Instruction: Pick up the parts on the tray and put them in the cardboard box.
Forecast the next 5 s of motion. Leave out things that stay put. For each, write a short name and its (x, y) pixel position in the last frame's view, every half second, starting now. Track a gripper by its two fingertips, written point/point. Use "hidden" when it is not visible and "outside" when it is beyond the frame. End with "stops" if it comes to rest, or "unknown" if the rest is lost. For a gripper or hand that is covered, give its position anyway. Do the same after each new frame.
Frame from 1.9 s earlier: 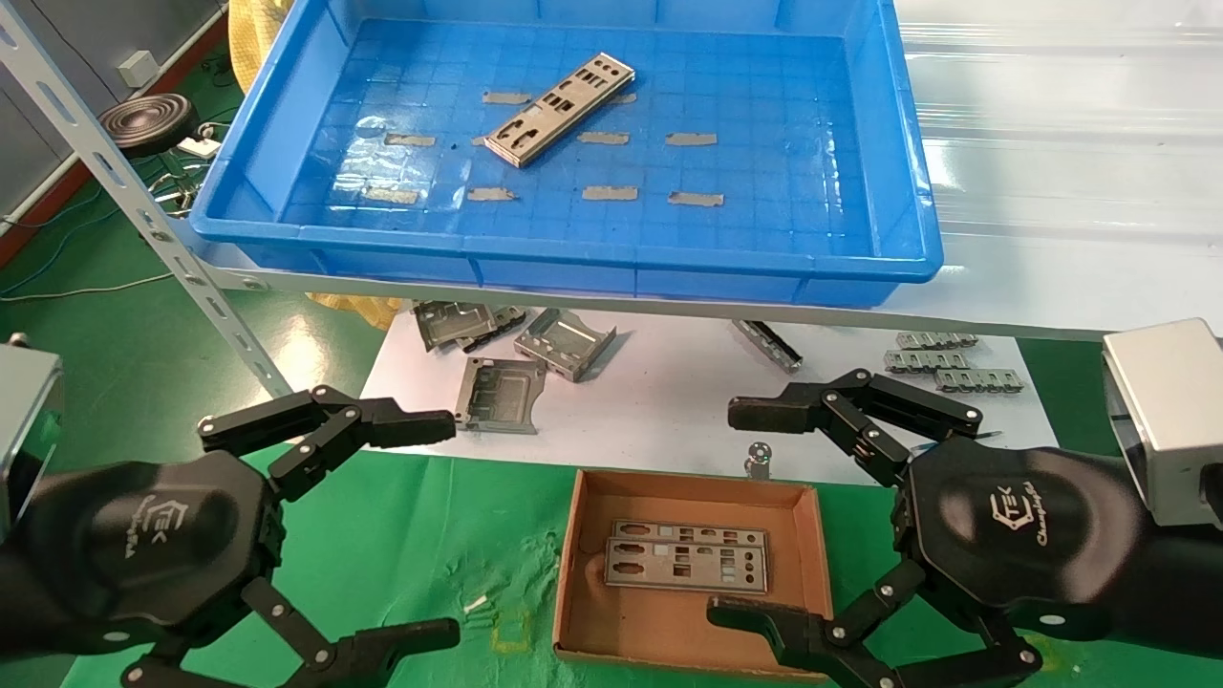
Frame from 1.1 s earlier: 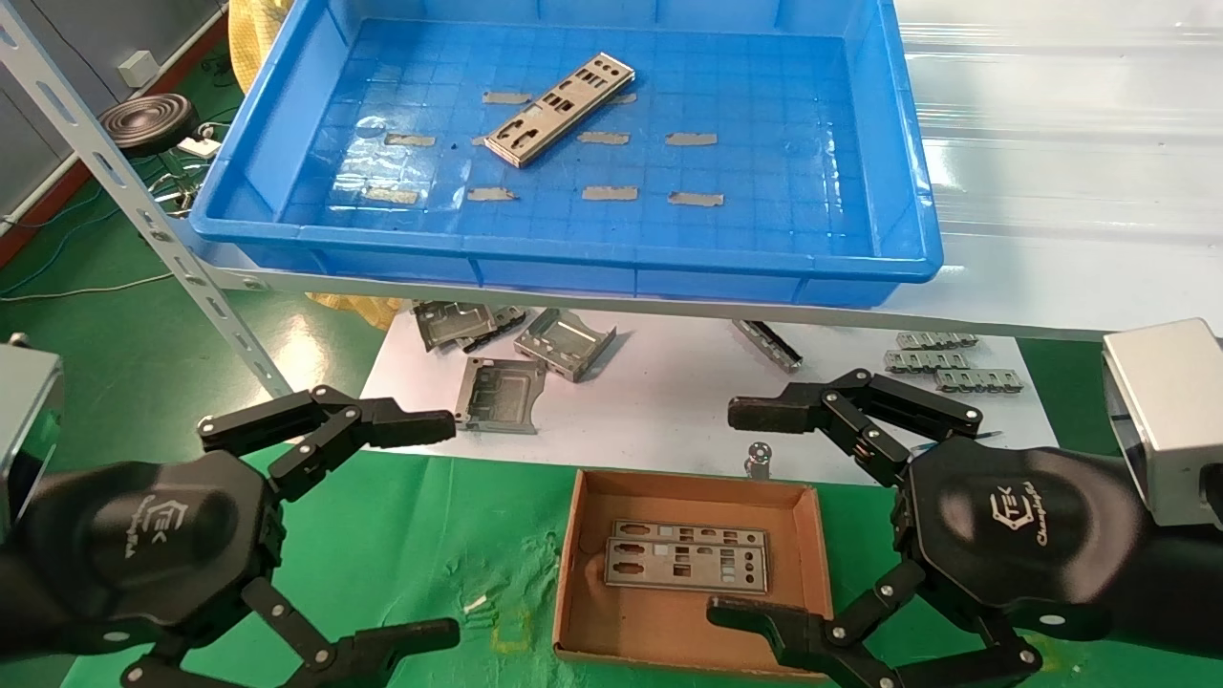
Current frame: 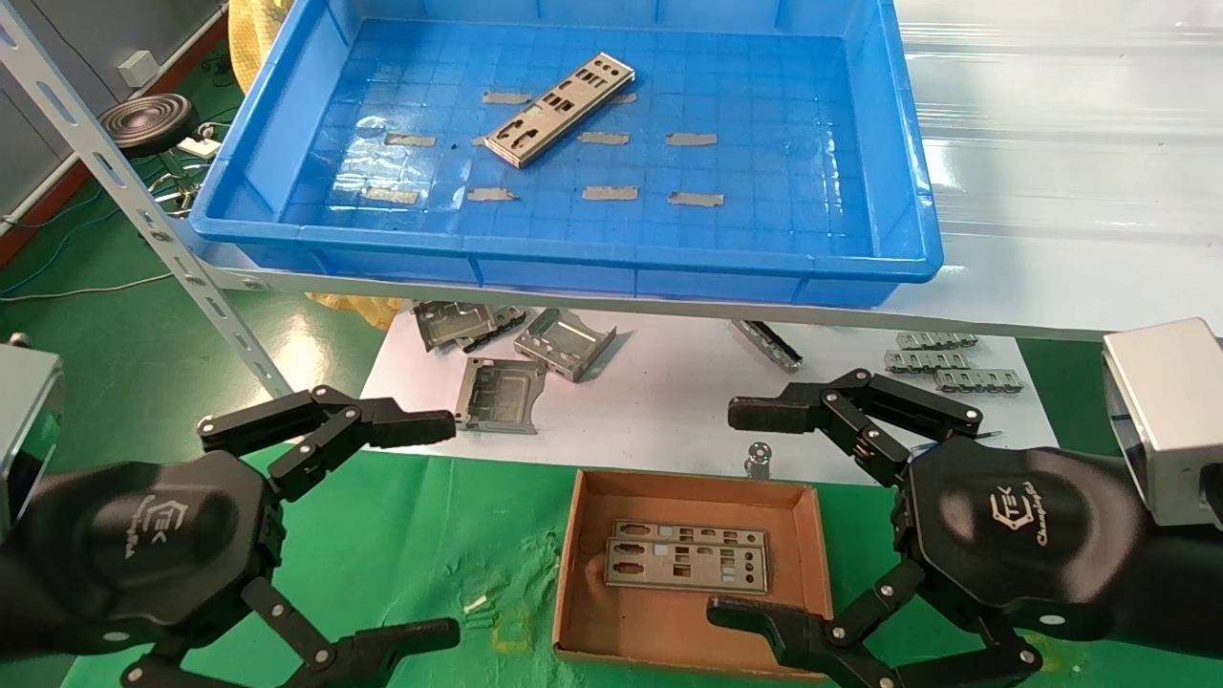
robot's left gripper: (430, 614)/(429, 448) (430, 614)/(429, 448) (430, 614)/(429, 448) (430, 614)/(429, 448) (442, 579)/(437, 419) (561, 249)/(524, 145) (614, 125)/(564, 56) (614, 130)/(561, 72) (598, 122)/(541, 70) (592, 115)/(536, 72) (586, 112)/(545, 81)
robot's right gripper: (785, 596)/(789, 438) (783, 593)/(787, 440) (770, 572)/(775, 452) (757, 535)/(760, 479) (754, 512)/(755, 499) (754, 509)/(755, 502) (754, 509)/(755, 502) (754, 510)/(755, 501) (756, 527)/(758, 485) (766, 563)/(771, 458) (782, 591)/(786, 441)

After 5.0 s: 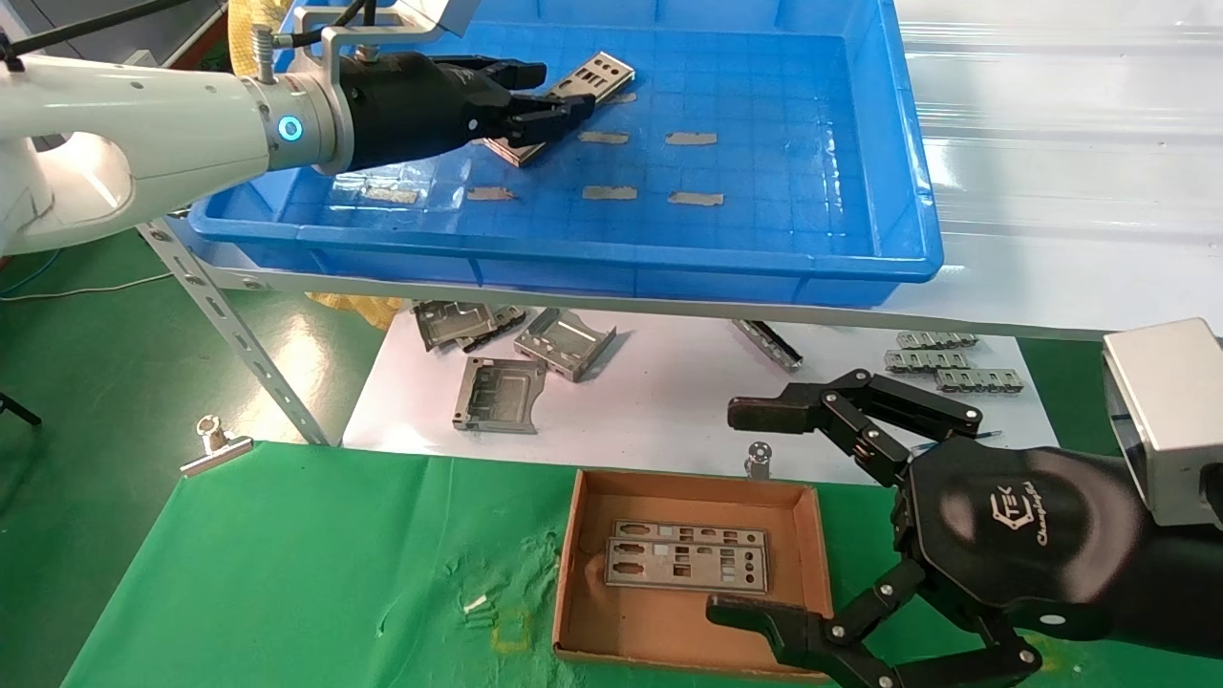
silver perforated metal plate: (560, 107) (560, 107) (560, 107) (560, 107) (560, 107) (559, 105) (556, 101) (553, 96) (545, 93) (537, 91) (533, 90)
robot's left gripper: (586, 112)/(545, 81) (574, 93)/(558, 80) (575, 87)/(571, 83) (585, 94)/(574, 82) (589, 116)/(556, 83) (584, 122)/(547, 86) (570, 103)/(547, 84) (565, 95)/(551, 83) (569, 77)/(563, 72) (557, 62)/(553, 59) (546, 63)/(531, 53)

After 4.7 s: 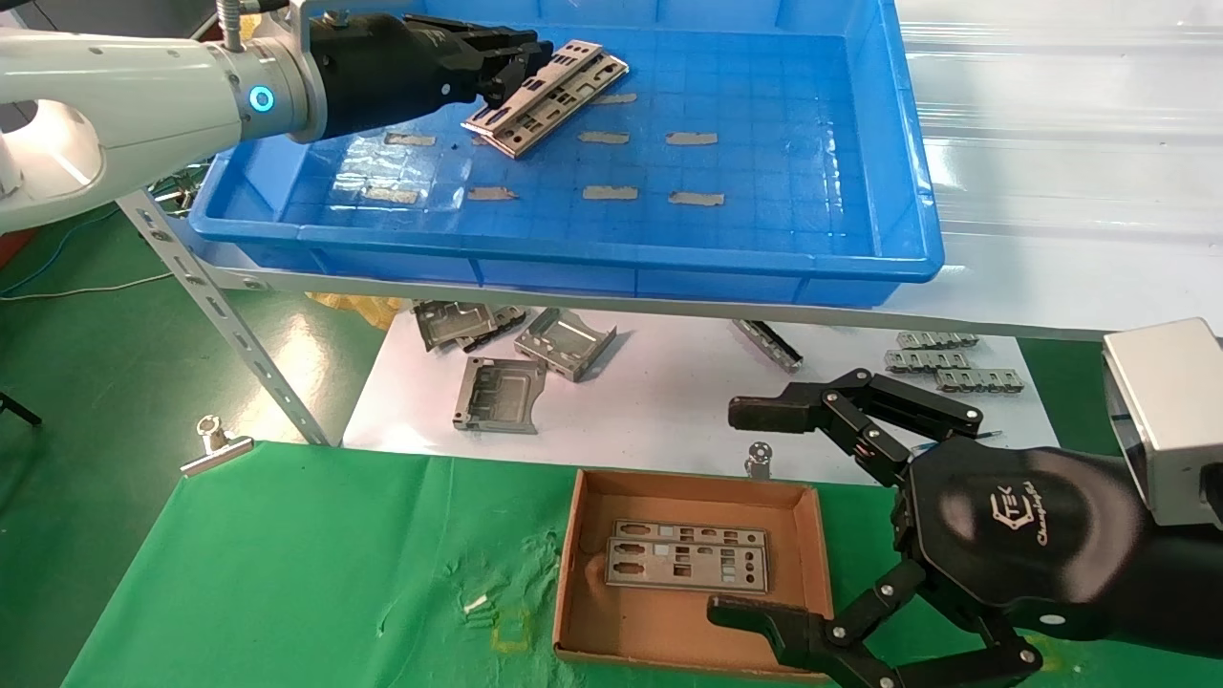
silver perforated metal plate: (533, 90) (533, 90) (533, 90) (535, 91) (543, 84) (545, 36) (596, 32) (607, 188) (615, 368) (643, 462) (671, 511)
robot's left gripper: (547, 57)/(541, 52) (550, 71)/(526, 55) (561, 89)/(511, 63) (561, 96)/(511, 74) (557, 94)/(526, 80) (557, 40)/(533, 28) (604, 38)/(584, 17) (598, 209)/(589, 173) (605, 385)/(603, 345) (674, 513)/(673, 477) (698, 563)/(696, 531)

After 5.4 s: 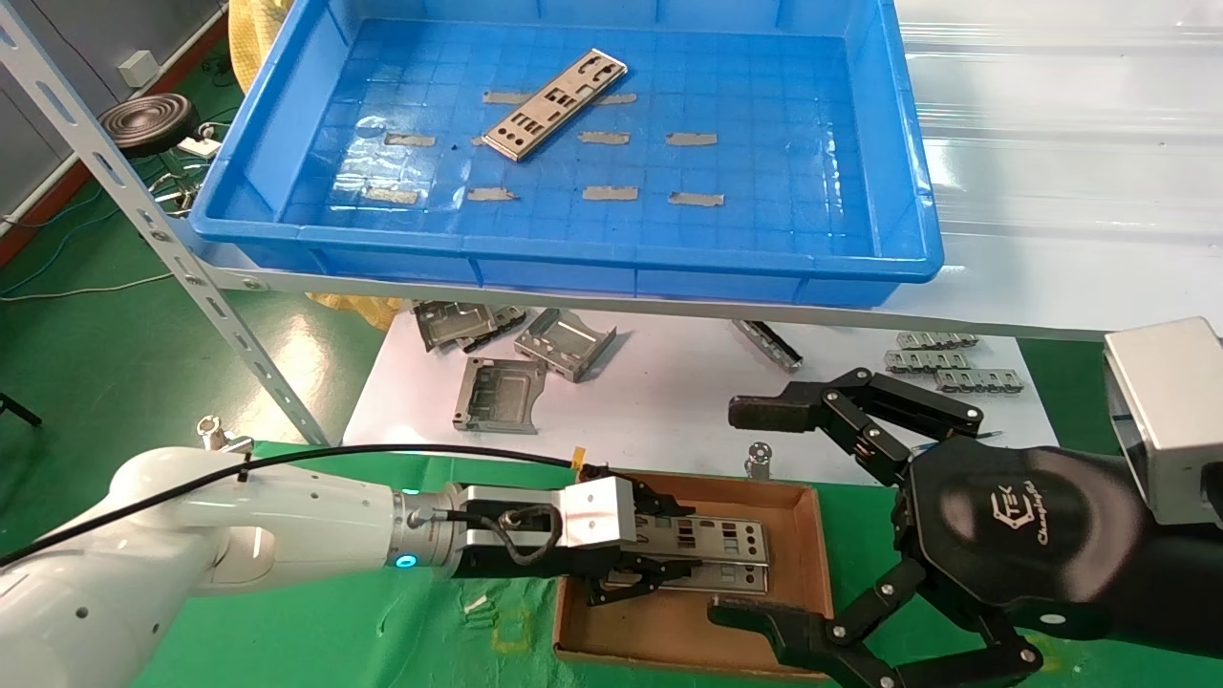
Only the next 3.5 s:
robot's left gripper: (692, 562)/(689, 528) (693, 566)/(685, 512) (681, 576)/(664, 489) (654, 556)/(633, 460) (596, 525)/(574, 423) (528, 521)/(510, 406) (459, 568)/(451, 423) (423, 629)/(425, 456)

